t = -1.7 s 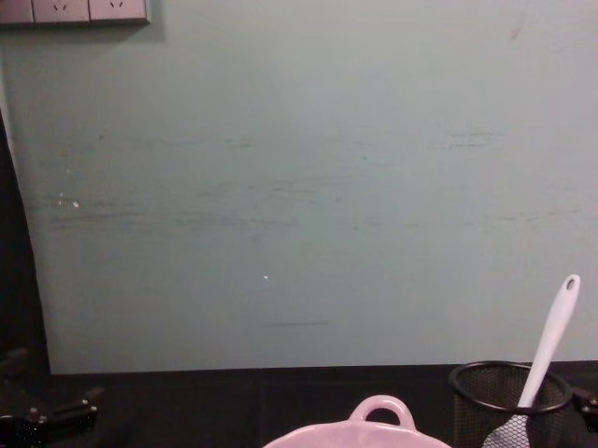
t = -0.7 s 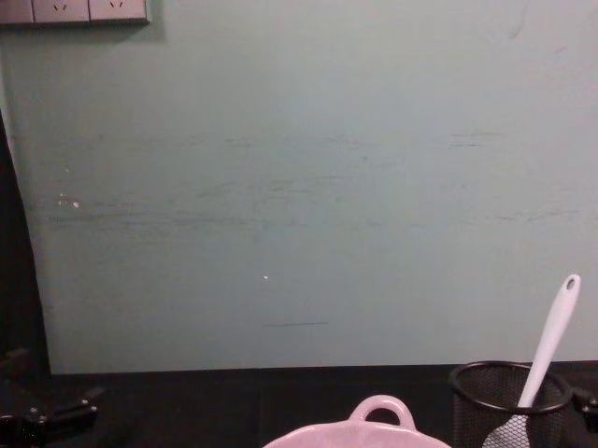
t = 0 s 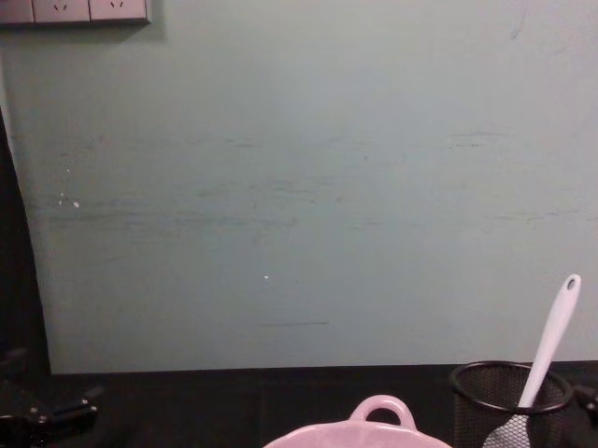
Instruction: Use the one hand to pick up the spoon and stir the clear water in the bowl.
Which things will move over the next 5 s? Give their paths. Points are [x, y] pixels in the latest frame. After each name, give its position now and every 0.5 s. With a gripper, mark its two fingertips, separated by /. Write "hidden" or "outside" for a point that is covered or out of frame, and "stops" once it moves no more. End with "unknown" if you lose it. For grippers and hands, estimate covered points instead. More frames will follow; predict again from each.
white silicone spatula: [531, 390] [531, 390] [531, 390] [531, 390] [531, 390] [530, 380] [530, 366] [520, 332] [509, 278] [507, 244] [502, 236]
robot's right gripper: [586, 395]/outside outside [569, 313]/outside [521, 286]/[565, 321] [523, 288]/[559, 322] [527, 289]/[548, 309] [541, 303]/[548, 304] [531, 244]/[538, 244] [508, 190]/[515, 189] [503, 157]/[510, 155] [504, 158]/[511, 156]

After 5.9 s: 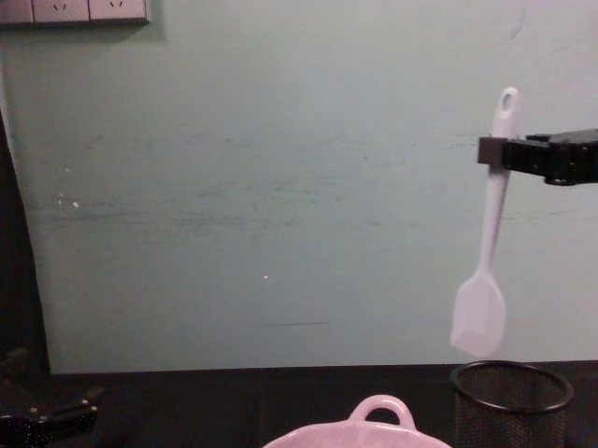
white silicone spatula: [489, 231] [440, 285] [391, 338] [343, 392] [353, 386] [364, 381] [375, 375] [323, 385] [340, 373] [392, 363] [345, 392]
robot's right gripper: [483, 148]/[490, 146] [366, 204]/[374, 200] [335, 280]/[342, 274] [327, 315]/[334, 308] [298, 312]/[306, 307] [373, 291]/[381, 287] [354, 305]/[362, 299] [298, 309]/[306, 303] [315, 296]/[323, 292] [374, 286]/[382, 280] [328, 313]/[336, 307]

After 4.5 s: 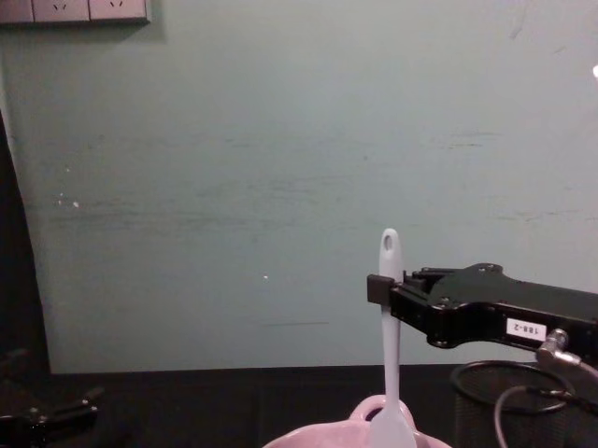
white silicone spatula: [392, 363] [345, 392] [306, 383] [366, 368] [377, 379] [311, 399] [322, 381] [371, 369] [364, 386] [338, 392] [324, 381]
robot's right gripper: [374, 286]/[382, 280] [328, 313]/[336, 307] [289, 308]/[298, 302] [348, 294]/[356, 289] [367, 306]/[375, 300] [290, 322]/[299, 315] [284, 309]/[293, 303] [369, 283]/[377, 278] [354, 311]/[363, 305] [291, 324]/[300, 317] [307, 308]/[316, 302]

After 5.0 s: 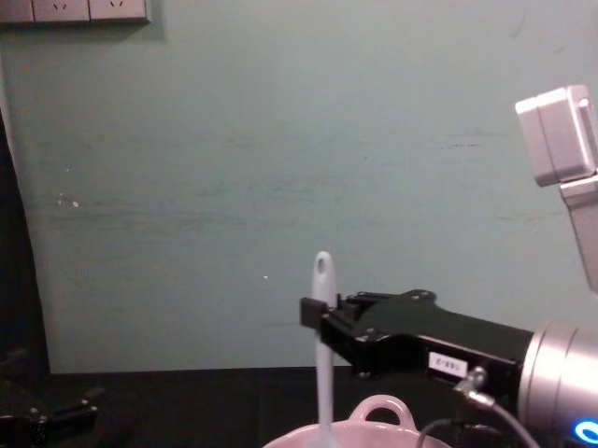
white silicone spatula: [324, 381] [382, 379] [339, 406] [292, 391] [367, 376] [377, 395] [325, 407] [320, 393] [380, 380] [360, 399] [304, 391]
robot's right gripper: [307, 308]/[316, 302] [364, 303]/[373, 298] [316, 329]/[325, 321] [273, 316]/[283, 310] [350, 299]/[358, 295] [372, 317]/[381, 312] [297, 335]/[306, 328] [288, 320]/[298, 314] [369, 298]/[377, 294] [334, 322]/[343, 315] [276, 320]/[285, 313]

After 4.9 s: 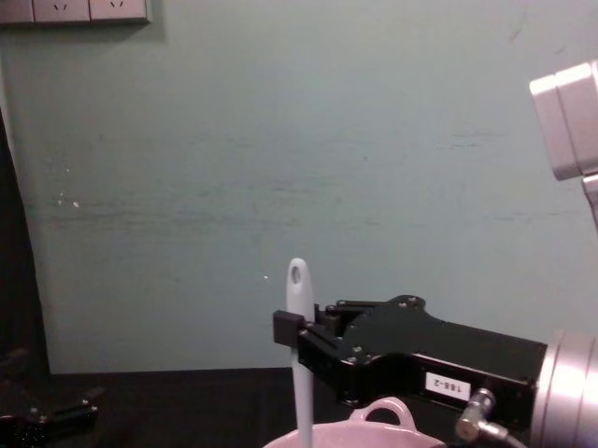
white silicone spatula: [304, 400] [306, 351] [369, 274] [409, 260] [477, 247] [496, 293] [503, 341] [503, 359] [503, 371] [511, 380] [520, 385]
robot's right gripper: [281, 323]/[290, 316] [285, 271]/[295, 265] [354, 184]/[363, 180] [393, 166]/[401, 162] [472, 162]/[479, 159] [484, 212]/[491, 210] [493, 263]/[499, 262] [493, 278]/[500, 277] [499, 285]/[506, 285] [500, 290]/[519, 291] [499, 307]/[540, 310]

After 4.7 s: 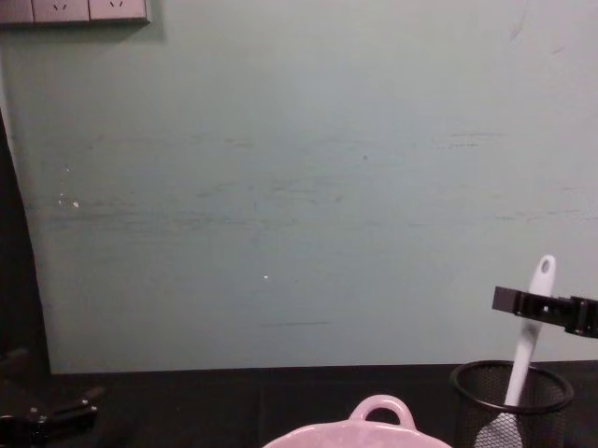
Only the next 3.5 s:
white silicone spatula: [517, 384] [523, 386] [529, 389] stops
robot's right gripper: [500, 298]/[529, 300] [498, 313]/[545, 315] [517, 323]/[565, 324] [550, 329]/outside outside [590, 372]/outside [596, 383]/outside [596, 382]/outside

